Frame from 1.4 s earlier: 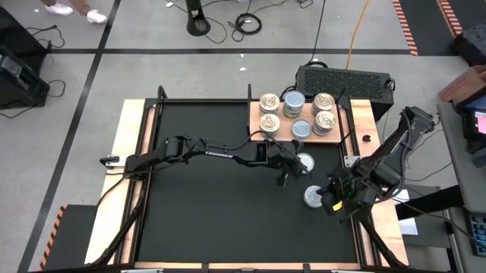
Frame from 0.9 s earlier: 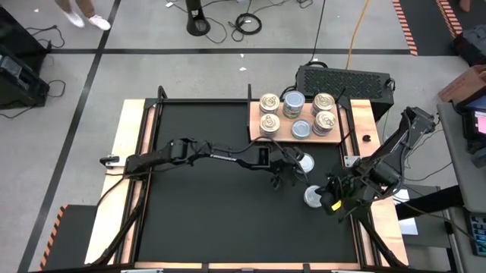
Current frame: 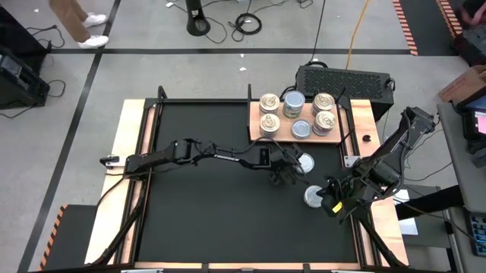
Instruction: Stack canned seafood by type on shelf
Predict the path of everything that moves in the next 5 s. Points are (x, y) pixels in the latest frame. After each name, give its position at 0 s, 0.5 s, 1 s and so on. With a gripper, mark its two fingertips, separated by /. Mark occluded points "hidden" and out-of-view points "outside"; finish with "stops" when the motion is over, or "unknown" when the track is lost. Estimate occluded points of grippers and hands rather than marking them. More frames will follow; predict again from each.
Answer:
silver seafood can: (304, 163) (305, 161) (306, 159) (308, 156) (308, 145) (306, 137) (304, 129) (301, 126) stops
robot's left gripper: (301, 164)/(296, 169) (298, 164)/(295, 167) (297, 166)/(297, 166) (302, 164)/(302, 164) (303, 155)/(303, 155) (299, 132)/(299, 132) stops
robot's right gripper: (317, 193)/(317, 193) (318, 193)/(318, 193) (318, 194)/(318, 194) (318, 194)/(318, 194) (317, 194)/(317, 194) (313, 187)/(313, 187) stops

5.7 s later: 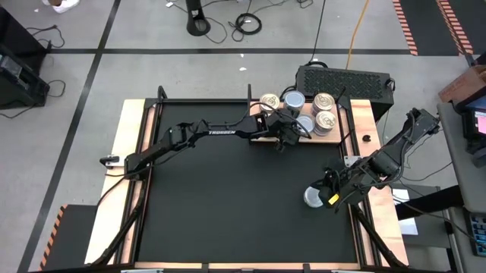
robot's left gripper: (301, 128)/(300, 130) (298, 117)/(298, 120) (247, 115)/(247, 115) (226, 118)/(226, 118) (226, 122)/(226, 123) stops
robot's right gripper: (312, 185)/(312, 185) (311, 176)/(311, 176) (313, 142)/(313, 142) (306, 129)/(306, 129) (310, 125)/(310, 125) (308, 121)/(308, 121) (309, 122)/(309, 122) (305, 125)/(305, 125) (300, 123)/(300, 123) (301, 121)/(301, 121) (300, 116)/(300, 116)

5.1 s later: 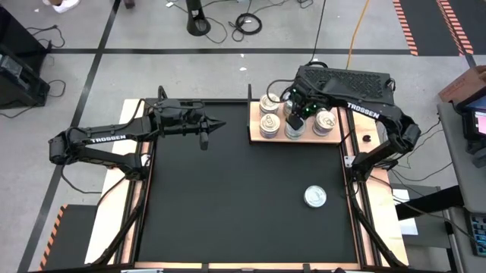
silver seafood can: (314, 196) (314, 196) (314, 196) (314, 196) (306, 196) (288, 195) (277, 191) (273, 187) (272, 185) stops
robot's left gripper: (226, 123)/(227, 123) (228, 130)/(228, 130) (250, 145)/(250, 146) (277, 166)/(277, 167) (274, 177)/(272, 183) (275, 180)/(271, 187) (272, 188)/(268, 194) (267, 189)/(262, 194) (263, 188)/(258, 192) stops
robot's right gripper: (300, 113)/(300, 113) (300, 134)/(300, 134) (319, 184)/(319, 184) (338, 196)/(338, 196) (322, 199)/(322, 199) (302, 202)/(302, 202) (285, 198)/(285, 198) (281, 194)/(281, 194) (278, 191)/(278, 191) (281, 191)/(281, 191) (294, 185)/(294, 185)

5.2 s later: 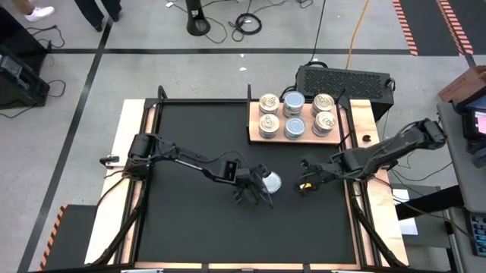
silver seafood can: (270, 182) (285, 165) (294, 145) (295, 136) (296, 126) stops
robot's left gripper: (263, 187)/(263, 187) (278, 173)/(278, 173) (288, 152)/(288, 152) (296, 131)/(296, 131) (293, 131)/(293, 131) (292, 132)/(291, 132) (293, 127)/(292, 129) (295, 121)/(295, 124) (286, 109)/(286, 112) (265, 103)/(265, 106) (237, 111)/(237, 114)
robot's right gripper: (298, 182)/(298, 182) (305, 177)/(305, 177) (307, 176)/(307, 176) (307, 176)/(307, 176) (308, 175)/(308, 175) (308, 175)/(308, 175) (308, 175)/(308, 175) (307, 172)/(307, 172) (305, 167)/(305, 167) (304, 138)/(304, 138) (306, 132)/(306, 132)

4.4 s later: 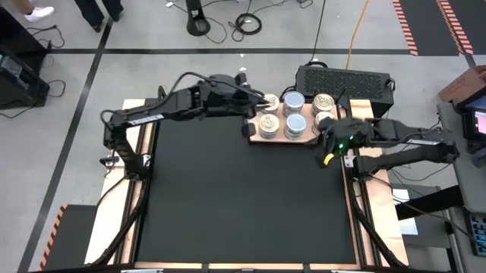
robot's left gripper: (269, 103)/(270, 106) (244, 109)/(245, 112) (204, 114)/(204, 117) (185, 127)/(185, 128) (184, 135)/(184, 136) (188, 139)/(189, 141) stops
robot's right gripper: (303, 145)/(303, 145) (306, 129)/(306, 129) (302, 136)/(302, 136) (302, 147)/(302, 147) (302, 153)/(302, 153) (308, 149)/(308, 149) (305, 145)/(305, 145) stops

